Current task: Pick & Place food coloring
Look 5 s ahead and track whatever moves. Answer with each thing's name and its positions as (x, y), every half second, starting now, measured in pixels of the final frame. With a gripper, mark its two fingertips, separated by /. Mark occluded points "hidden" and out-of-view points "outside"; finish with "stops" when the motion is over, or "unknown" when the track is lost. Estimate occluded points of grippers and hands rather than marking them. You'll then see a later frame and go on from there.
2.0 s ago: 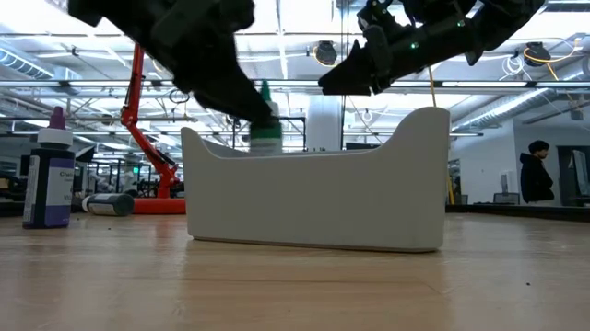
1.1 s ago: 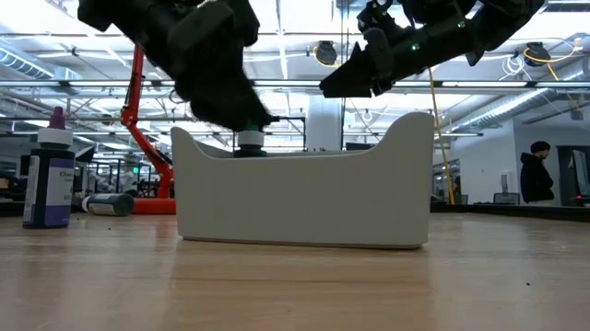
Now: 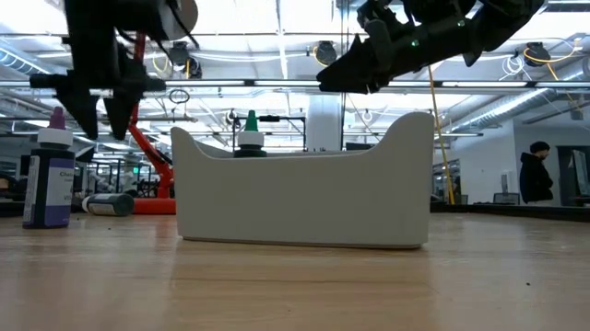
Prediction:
black food coloring bottle: (108, 204) (108, 204) (107, 204) (110, 201) (116, 195) (121, 189) (173, 155) (252, 95) (273, 77) stops
robot's left gripper: (101, 142)/(124, 144) (101, 180)/(127, 184) (105, 195)/(133, 199) (88, 195)/(118, 201) (85, 226)/(116, 229) (97, 226)/(116, 227) (160, 176)/(172, 175) (248, 119)/(248, 119) (269, 110)/(270, 110) stops
robot's right gripper: (318, 88)/(323, 95) (320, 94)/(324, 101) (326, 107)/(328, 112) (335, 121)/(335, 125) (335, 121)/(336, 126) (336, 121)/(336, 126) (346, 79)/(344, 88) (361, 61)/(352, 75) (328, 55)/(324, 70) (293, 64)/(291, 79) (291, 62)/(289, 75)

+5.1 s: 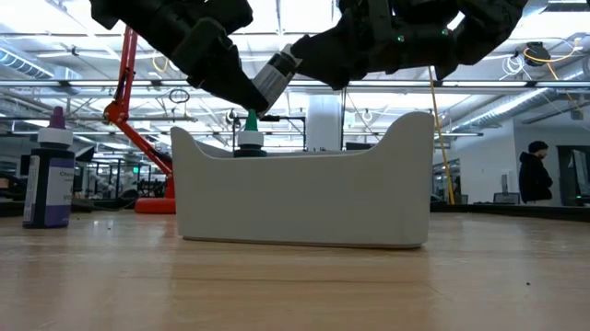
black food coloring bottle: (276, 78) (278, 74) (281, 70) (296, 60) (332, 44) (355, 67) (369, 118) (383, 168) stops
robot's left gripper: (273, 108)/(273, 106) (275, 107)/(276, 105) (277, 105)/(278, 103) (285, 85)/(289, 75) (285, 60)/(289, 45) (282, 70)/(288, 56) (280, 76)/(285, 62) (280, 75)/(285, 61) (281, 73)/(289, 54) (219, 140)/(219, 122) (140, 134)/(156, 114)
robot's right gripper: (290, 62)/(289, 74) (290, 61)/(289, 71) (289, 64)/(289, 68) (315, 36)/(311, 41) outside (366, 98)/(355, 100) (378, 135)/(367, 136) (386, 150)/(374, 151) (382, 133)/(358, 140) (385, 57)/(367, 69) (387, 54)/(378, 60)

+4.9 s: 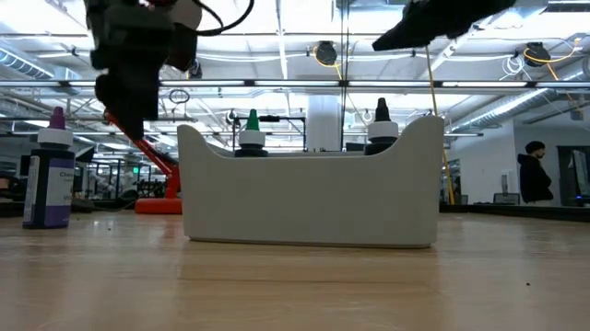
purple food coloring bottle: (51, 171) (51, 171) (51, 171) (51, 171) (52, 171) (105, 132) (202, 52) (267, 59) (290, 114) (297, 138) (302, 150)
robot's left gripper: (147, 145)/(158, 128) (77, 134)/(105, 123) (28, 155)/(59, 150) (55, 156)/(73, 146) (44, 160)/(58, 154) (79, 150)/(86, 144) (204, 7)/outside (277, 47)/(279, 33) (282, 98)/(283, 91) (288, 127)/(288, 123) (284, 135)/(284, 131)
robot's right gripper: (387, 47)/(376, 54) (390, 62)/(381, 66) (390, 62)/(381, 66) (390, 62)/(381, 66) (391, 64)/(381, 68) (391, 64)/(381, 67) (391, 64)/(381, 67) (391, 64)/(382, 68) (393, 68)/(383, 71) (396, 72)/(386, 75) (396, 72)/(386, 75)

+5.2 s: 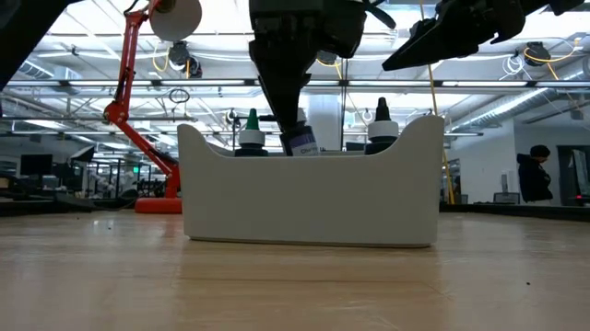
purple food coloring bottle: (302, 151) (288, 157) (284, 165) (287, 170) (292, 171) stops
robot's left gripper: (287, 136)/(287, 132) (273, 138)/(273, 134) (268, 154)/(268, 151) (271, 156)/(273, 149) (258, 106)/(261, 93) outside outside outside outside outside outside
robot's right gripper: (395, 71)/(386, 74) (395, 71)/(386, 74) (395, 71)/(386, 74) (395, 70)/(386, 74) (395, 70)/(386, 74) (398, 75)/(388, 78) (402, 64)/(389, 72) stops

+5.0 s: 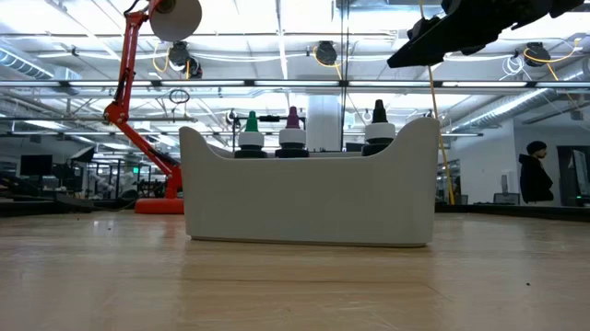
robot's left gripper: outside outside outside outside outside outside outside outside outside outside (257, 22)/(261, 10)
robot's right gripper: (406, 62)/(390, 71) (406, 62)/(390, 71) (406, 61)/(391, 71) (406, 61)/(391, 71) (406, 61)/(391, 71) (406, 61)/(391, 71) (406, 61)/(391, 71) (406, 61)/(391, 71) (406, 61)/(391, 71) (408, 65)/(392, 74) (423, 62)/(407, 72)

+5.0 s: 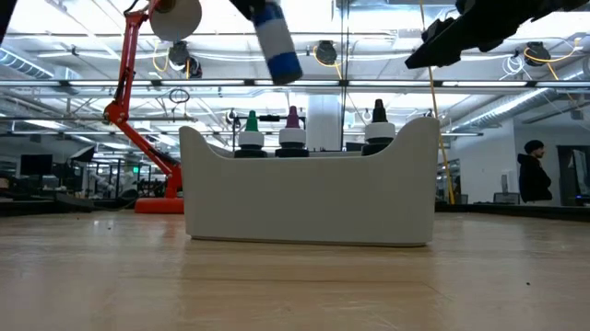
blue food coloring bottle: (271, 28) (293, 65) (314, 102) (323, 136) (324, 162) (327, 165) stops
robot's left gripper: (257, 22)/(261, 10) (306, 55)/(307, 48) (315, 92)/(315, 88) (317, 118)/(317, 114) (316, 144)/(316, 142) (321, 145)/(323, 143) (329, 143)/(333, 139) (326, 141)/(330, 137) (320, 142)/(327, 134) (334, 72)/(335, 46) (236, 32)/(222, 4)
robot's right gripper: (423, 62)/(407, 72) (433, 70)/(418, 80) (433, 71)/(418, 81) (433, 71)/(418, 81) (433, 71)/(418, 81) (433, 71)/(418, 81) (433, 71)/(418, 81) (433, 71)/(418, 81) (433, 71)/(419, 81) (434, 70)/(419, 80) (465, 45)/(449, 62)

